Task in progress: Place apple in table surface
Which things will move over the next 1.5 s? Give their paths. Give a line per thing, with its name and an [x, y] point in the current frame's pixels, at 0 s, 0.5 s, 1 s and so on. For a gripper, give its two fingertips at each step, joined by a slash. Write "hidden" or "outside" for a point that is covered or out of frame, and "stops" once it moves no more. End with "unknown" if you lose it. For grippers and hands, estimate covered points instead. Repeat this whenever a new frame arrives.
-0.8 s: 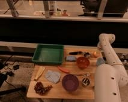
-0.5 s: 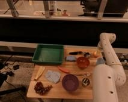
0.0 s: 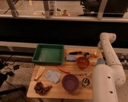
robot's right gripper: [97, 54]/[99, 45] [98, 52]/[101, 43] [99, 51]/[102, 41] [99, 51]/[102, 41]

